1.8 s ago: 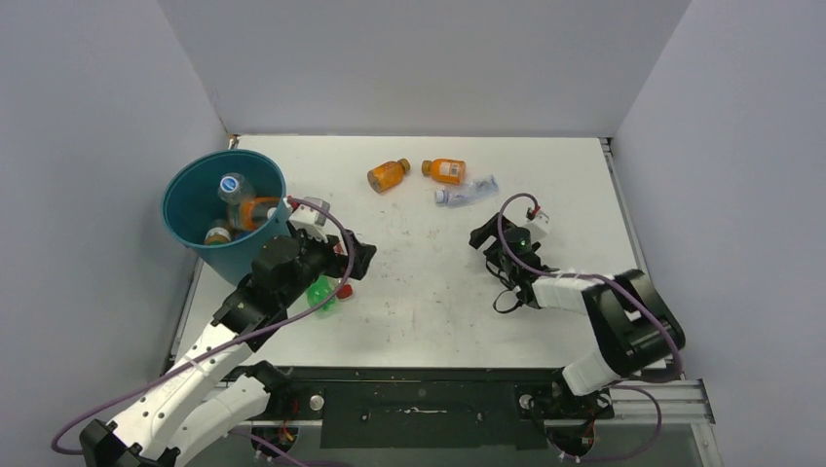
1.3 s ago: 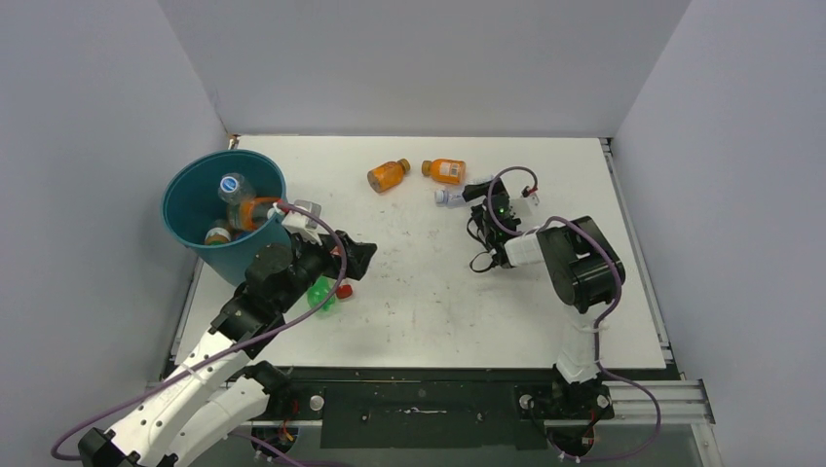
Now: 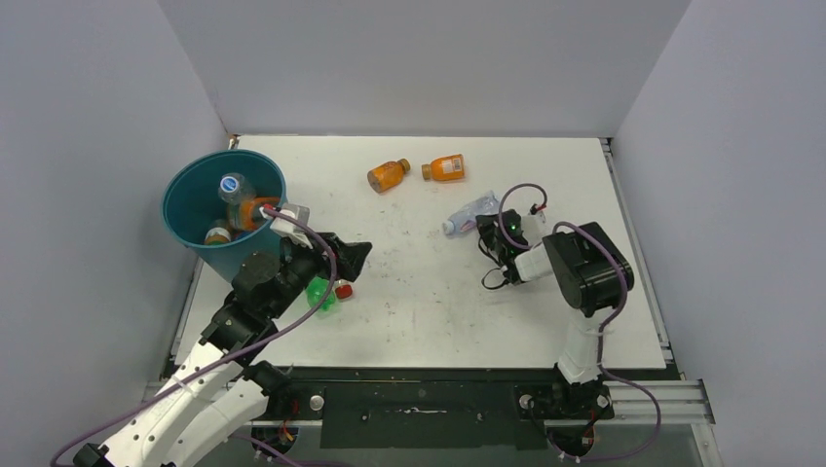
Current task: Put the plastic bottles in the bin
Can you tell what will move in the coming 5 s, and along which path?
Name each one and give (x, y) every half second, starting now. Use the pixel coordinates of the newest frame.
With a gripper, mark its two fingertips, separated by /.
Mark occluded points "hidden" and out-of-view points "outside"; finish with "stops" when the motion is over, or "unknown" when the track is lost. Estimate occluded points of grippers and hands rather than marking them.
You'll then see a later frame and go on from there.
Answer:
clear crumpled bottle with white cap: (470, 213) (439, 242) (419, 284) (405, 301) (404, 298) (401, 253) (408, 239) (421, 245) (435, 251) (453, 247) (469, 245)
robot's left gripper: (335, 233)/(369, 242) (369, 240)/(394, 257) (394, 253)/(408, 276) (395, 258)/(408, 275) (400, 262)/(405, 268) (365, 215)/(365, 214) (372, 212)/(370, 212) (389, 219)/(387, 219) (402, 227)/(401, 226) (397, 235)/(396, 239) (381, 202)/(397, 252)
robot's right gripper: (478, 217)/(479, 220) (447, 241)/(450, 240) (427, 280)/(430, 277) (407, 298)/(409, 295) (400, 306)/(426, 279) (449, 294)/(467, 271) (411, 284)/(434, 257) (407, 266)/(434, 241) (416, 254)/(427, 246) (447, 248)/(457, 240) (447, 263)/(459, 249)

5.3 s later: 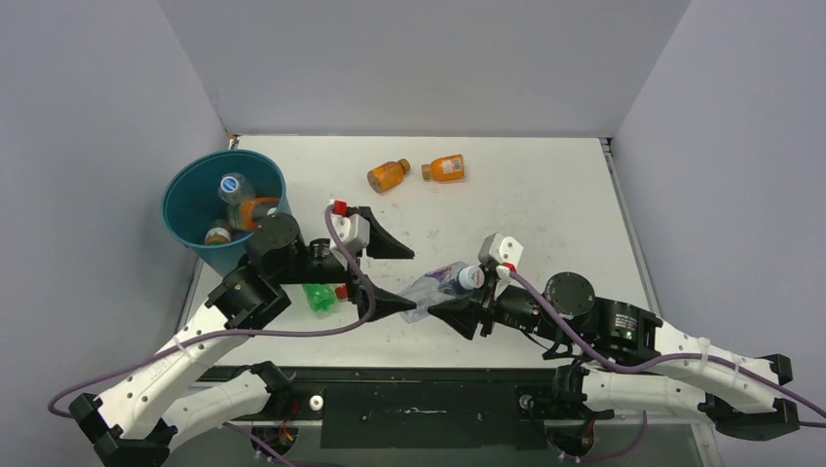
clear crumpled bottle with white cap: (440, 289) (422, 307) (421, 313) (424, 301) (427, 288) (437, 282) (428, 284) (421, 281) (359, 246) hidden hidden
robot's left gripper: (414, 255)/(416, 304) (419, 300)/(412, 338) (421, 320)/(420, 327) (431, 301)/(431, 308) (432, 297)/(432, 304) (422, 282)/(425, 329) (389, 214)/(411, 261) (424, 252)/(430, 262) (364, 218)/(375, 227) (230, 144)/(250, 145) (256, 125)/(272, 125)
robot's right gripper: (429, 305)/(437, 289) (415, 326)/(419, 307) (413, 330)/(424, 291) (409, 305)/(423, 271) (419, 295)/(434, 260) (419, 280)/(425, 268) (409, 292)/(416, 281) (406, 293)/(414, 282) (402, 305)/(426, 270) (416, 305)/(441, 274) (415, 306)/(440, 276)

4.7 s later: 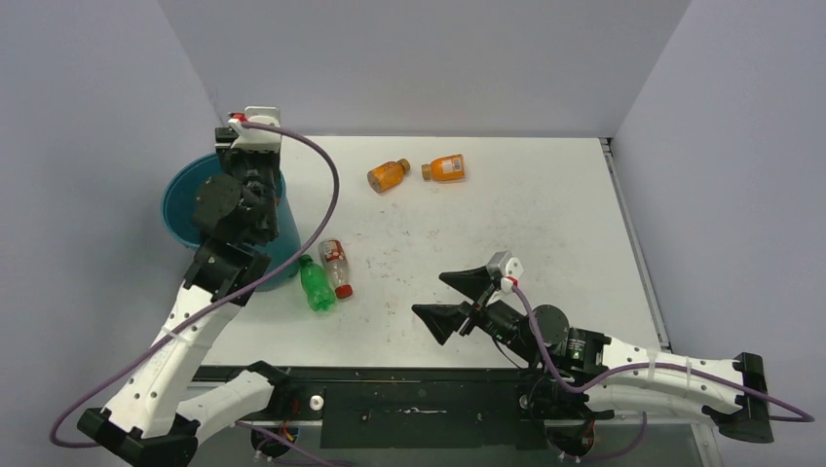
robot's left gripper: (237, 123)/(255, 123) (249, 130)/(265, 129) (230, 148)/(247, 145) (242, 155)/(256, 151) (226, 167)/(240, 162) (195, 182)/(211, 176) (198, 187)/(213, 180) (187, 202)/(202, 194) (211, 199)/(227, 195) (206, 205)/(221, 199) (177, 173)/(194, 166)
robot's right gripper: (413, 304)/(439, 274) (418, 307)/(443, 278) (416, 308)/(440, 278) (413, 307)/(438, 278) (412, 307)/(437, 278) (407, 311)/(430, 281) (404, 311)/(427, 281) (399, 314)/(422, 284) stops

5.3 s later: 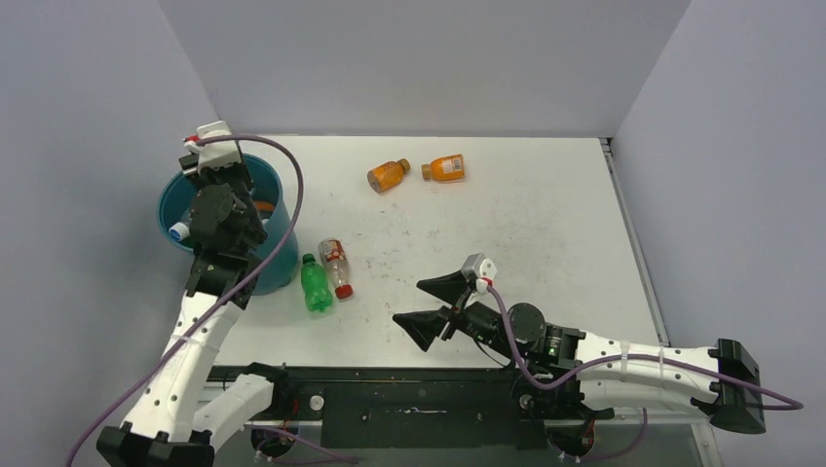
clear bottle with red cap: (336, 267) (336, 267) (336, 267) (336, 267) (336, 267) (336, 267) (336, 267) (337, 267) (339, 267) (377, 270) (416, 272)
robot's left gripper: (200, 152)/(217, 147) (202, 146)/(217, 141) (193, 178)/(212, 166) (156, 166)/(203, 136) (231, 175)/(281, 169) (289, 228)/(326, 221) (298, 235)/(333, 232) (298, 234)/(333, 233) (298, 234)/(332, 233) (318, 232)/(350, 238) (388, 247)/(412, 288)
robot's right gripper: (394, 314)/(416, 283) (394, 319)/(415, 287) (401, 319)/(421, 287) (401, 319)/(421, 288) (395, 309)/(419, 280) (383, 295)/(411, 283) (338, 281)/(367, 270) (334, 280)/(355, 272) (339, 282)/(350, 278) (394, 275)/(407, 269) (440, 281)/(455, 274)

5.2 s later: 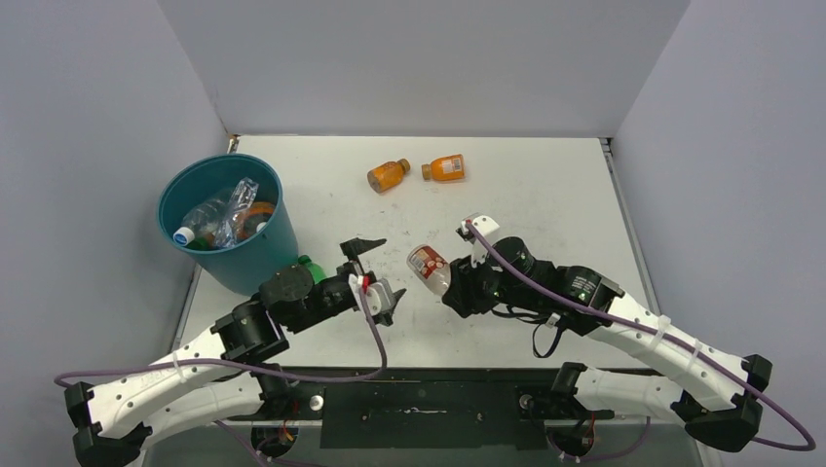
clear bottle with red cap: (435, 273) (428, 286) (428, 288) (432, 281) (440, 271) (449, 275) (457, 280) (439, 284) (404, 251) (370, 219) hidden
robot's left gripper: (388, 241)/(406, 288) (415, 258)/(415, 303) (419, 277)/(418, 295) (426, 278)/(434, 301) (441, 284)/(450, 301) (437, 283)/(447, 305) (385, 250)/(405, 282) (428, 235)/(458, 260) (447, 263)/(462, 275) (369, 199)/(386, 205) (188, 149)/(210, 143)
robot's right gripper: (445, 298)/(459, 289) (439, 311)/(451, 301) (437, 311)/(450, 300) (476, 289)/(496, 257) (434, 282)/(452, 253) (417, 283)/(429, 264) (433, 283)/(448, 264) (423, 292)/(439, 273) (422, 294)/(439, 275) (421, 297)/(445, 269) (428, 294)/(453, 267)

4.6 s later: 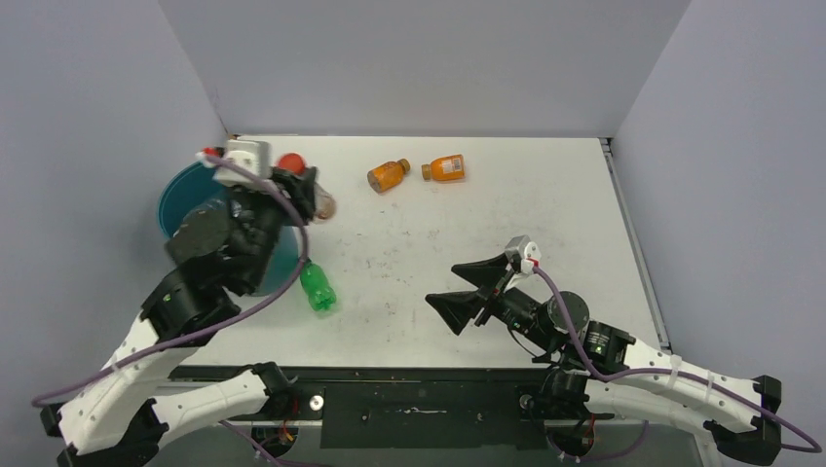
clear bottle with red cap: (308, 188) hidden hidden hidden hidden hidden (234, 210) hidden hidden hidden (201, 237)
robot's left gripper: (294, 165)/(315, 167) (202, 160)/(223, 155) (250, 151)/(269, 151) (243, 175)/(261, 173) (215, 195)/(233, 188) (206, 196)/(223, 188) (176, 189)/(216, 166) (195, 173)/(208, 166) (233, 194)/(239, 190) (212, 207)/(239, 183) (266, 208)/(305, 195)
robot's right gripper: (426, 295)/(450, 267) (427, 295)/(453, 268) (426, 300)/(450, 275) (427, 301)/(451, 276) (421, 303)/(446, 278) (422, 301)/(446, 276) (418, 302)/(443, 277) (409, 302)/(434, 279) (408, 300)/(433, 277) (410, 300)/(435, 277) (379, 307)/(406, 286)

